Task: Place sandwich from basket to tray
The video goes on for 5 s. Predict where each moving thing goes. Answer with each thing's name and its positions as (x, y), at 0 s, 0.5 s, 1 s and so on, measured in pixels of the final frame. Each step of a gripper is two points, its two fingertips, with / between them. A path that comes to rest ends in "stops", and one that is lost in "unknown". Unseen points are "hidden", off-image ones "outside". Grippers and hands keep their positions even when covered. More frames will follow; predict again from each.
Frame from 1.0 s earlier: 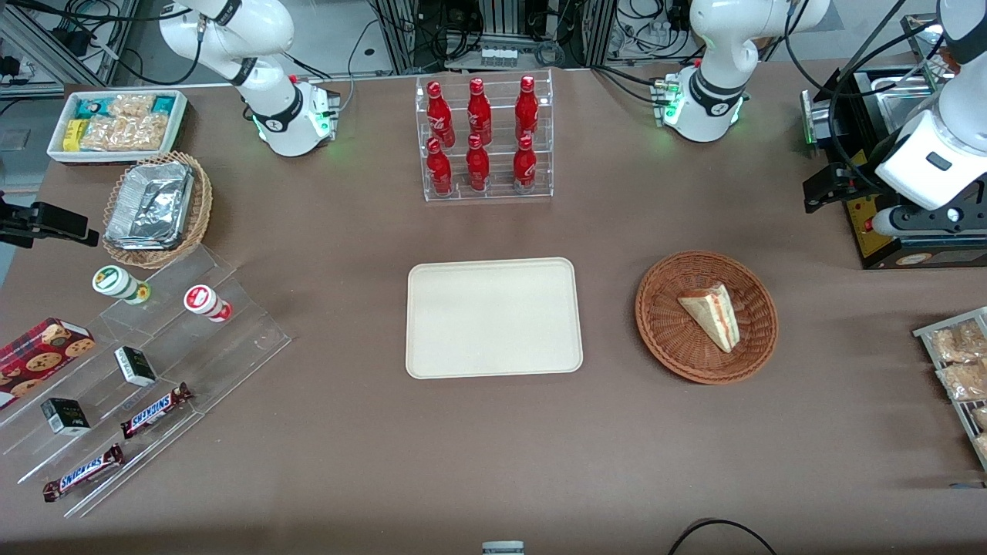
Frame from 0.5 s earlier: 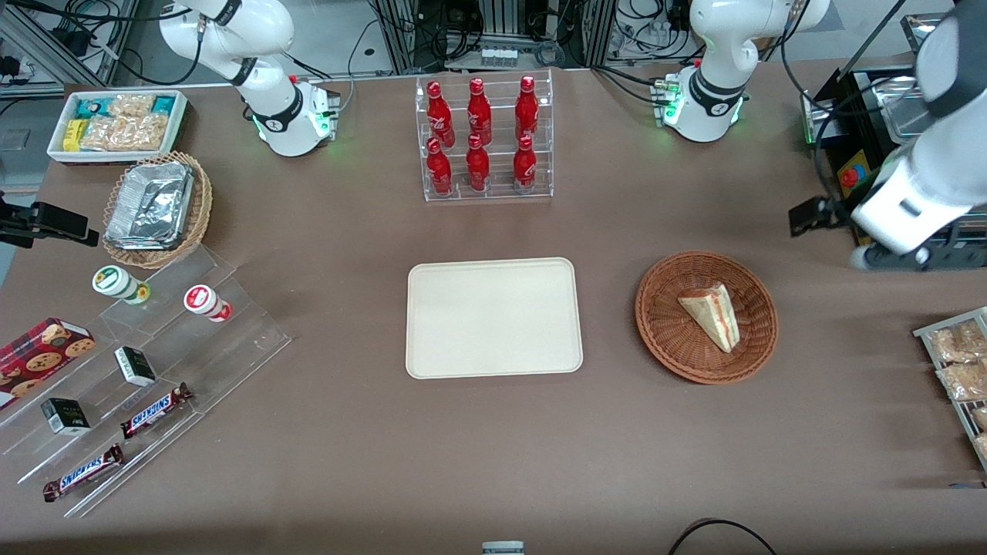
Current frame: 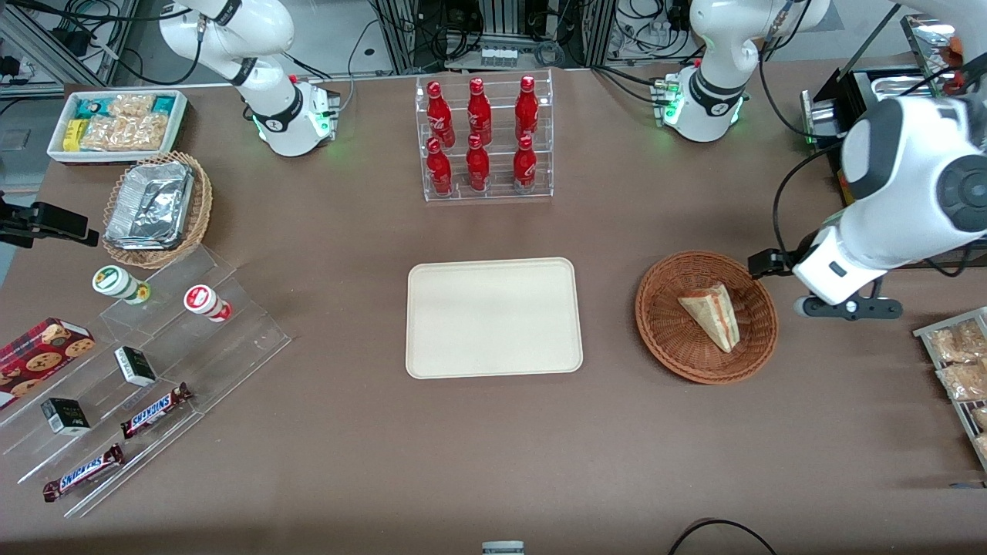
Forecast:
triangular sandwich: (711, 316) (711, 316) (711, 316) (711, 316) (711, 316) (713, 316) (707, 319) (657, 324) (578, 325) (518, 320) (497, 317)
gripper: (755, 274)/(808, 275) (730, 284)/(778, 284) (723, 297)/(760, 277) (707, 308)/(737, 282) (699, 315)/(728, 289) (704, 309)/(717, 298) (714, 306)/(720, 301) (666, 306)/(673, 303) (569, 305)/(576, 303) (510, 298)/(517, 296) (488, 295)/(495, 293)

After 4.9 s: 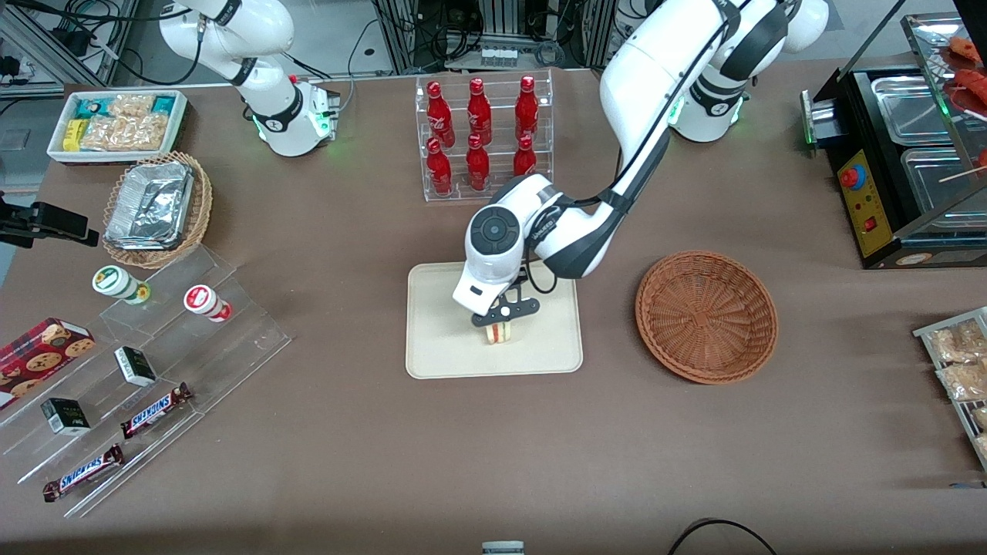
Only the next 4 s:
gripper: (490, 294)/(497, 293) (491, 302)/(498, 300) (486, 305)/(504, 298) (471, 304)/(511, 290) (482, 304)/(526, 288) (565, 316)/(614, 302) (655, 300)/(708, 292) (742, 260)/(800, 260) (799, 205)/(862, 210)

